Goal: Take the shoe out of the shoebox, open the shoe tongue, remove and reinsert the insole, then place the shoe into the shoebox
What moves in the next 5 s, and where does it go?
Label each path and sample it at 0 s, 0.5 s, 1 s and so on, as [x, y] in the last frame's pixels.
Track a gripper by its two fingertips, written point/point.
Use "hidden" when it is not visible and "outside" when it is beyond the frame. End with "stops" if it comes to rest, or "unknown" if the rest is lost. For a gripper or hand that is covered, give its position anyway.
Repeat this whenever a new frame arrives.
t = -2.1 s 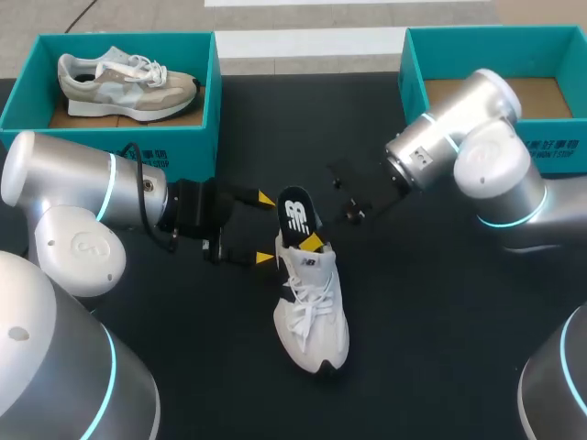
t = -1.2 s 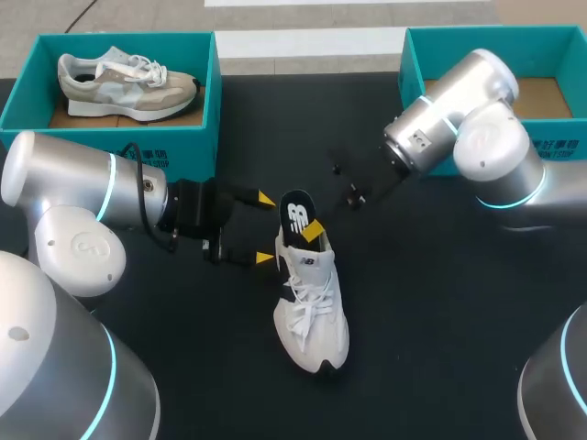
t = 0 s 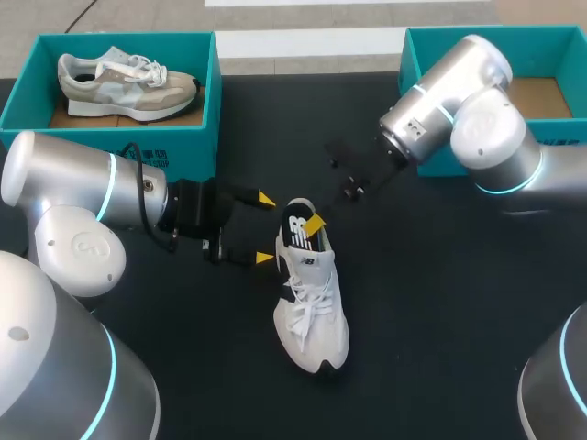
robot's left gripper: [271, 213]/[270, 258] [271, 213]/[270, 258] [271, 213]/[270, 258] [271, 213]/[270, 258] [271, 213]/[270, 258] [271, 213]/[270, 258] [271, 213]/[270, 258] [271, 213]/[270, 258] [271, 213]/[270, 258] [273, 212]/[271, 257] [241, 181]/[240, 227]
robot's right gripper: [306, 236]/[307, 235] [309, 249]/[309, 249] [308, 250]/[310, 249] [308, 235]/[311, 234] [302, 230]/[304, 229] [302, 231]/[302, 231] [300, 231]/[301, 230] [300, 212]/[301, 210] [305, 175]/[306, 173] [326, 180]/[326, 180] [331, 198]/[331, 198]

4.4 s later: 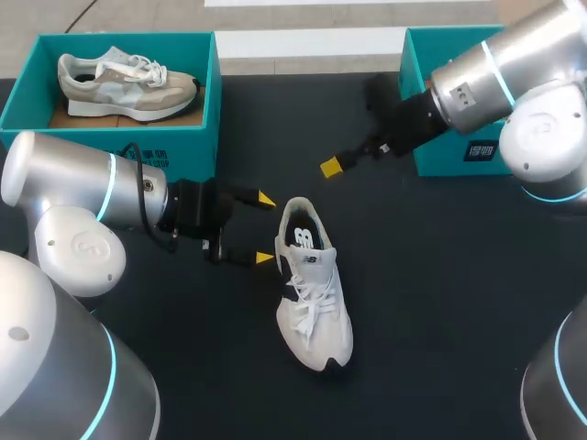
robot's left gripper: [272, 213]/[270, 258] [249, 185]/[248, 231] [211, 158]/[207, 205] [199, 150]/[196, 196] stops
robot's right gripper: [324, 176]/[324, 176] [332, 197]/[332, 197] [327, 193]/[327, 193] [329, 200]/[329, 200] [303, 223]/[303, 223] [299, 224]/[299, 224] [314, 246]/[314, 246] [315, 256]/[315, 256] [309, 268]/[309, 268] [308, 245]/[308, 245] [309, 247]/[309, 247]

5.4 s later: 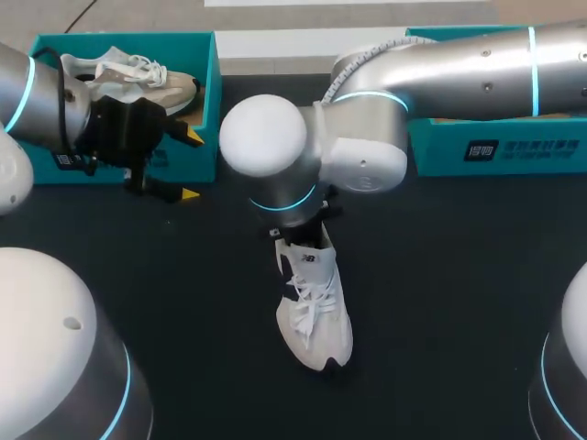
robot's right gripper: [308, 244]/[308, 244] [314, 250]/[314, 250] [303, 252]/[303, 252] [306, 246]/[306, 246] [310, 258]/[311, 258] [291, 262]/[325, 258] [285, 268]/[334, 261] [286, 275]/[337, 270] [290, 279]/[344, 275] [301, 273]/[327, 270] [303, 260]/[325, 256]

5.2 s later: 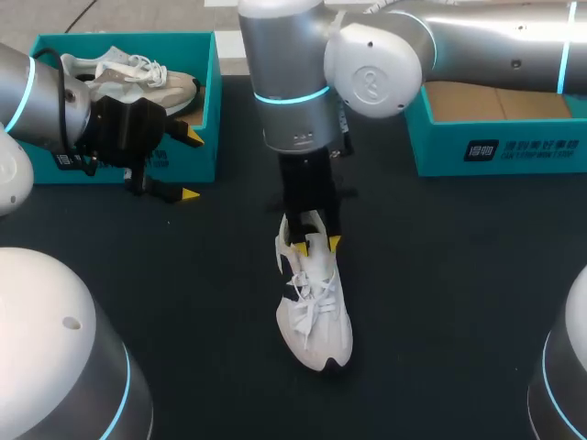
white sneaker with black accents: [314, 290] [314, 290] [314, 290] [314, 290] [314, 290] [314, 290] [314, 290] [310, 291] [308, 288] [314, 257] [339, 205]
robot's right gripper: [308, 257]/[328, 254] [320, 245]/[334, 242] [307, 229]/[325, 224] [288, 236]/[326, 213] [295, 220]/[329, 186] [313, 207]/[325, 166] [300, 227]/[299, 185] [301, 225]/[299, 203] [304, 220]/[303, 214] [301, 194]/[301, 190] [320, 136]/[319, 131]

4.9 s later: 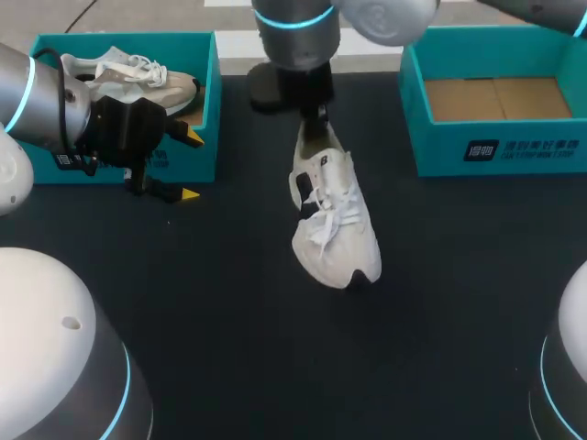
white sneaker with black accents: [333, 209] [362, 188] [391, 167] [422, 148] [449, 135] [502, 110] [536, 94] [553, 93] [580, 95] [566, 93] [543, 80]
robot's right gripper: [316, 143]/[315, 139] [329, 121]/[329, 116] [344, 114]/[343, 109] [397, 76]/[395, 71] [413, 74]/[411, 70] [478, 43]/[476, 39] [502, 33]/[500, 29] [529, 32]/[527, 28] [583, 37]/[582, 33] outside outside

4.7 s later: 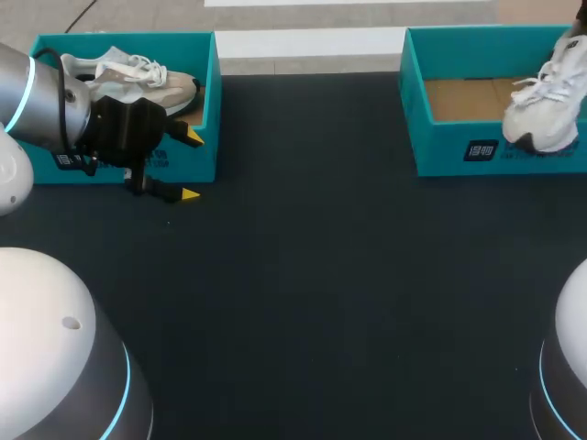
white sneaker with black accents: [556, 90] [534, 73] [523, 62] [525, 60] [526, 66] [521, 79] [519, 95] [515, 108] [513, 117] [511, 125] [510, 126]
robot's right gripper: outside outside outside outside outside outside outside outside [585, 117]/outside [582, 124]/outside [575, 127]/outside

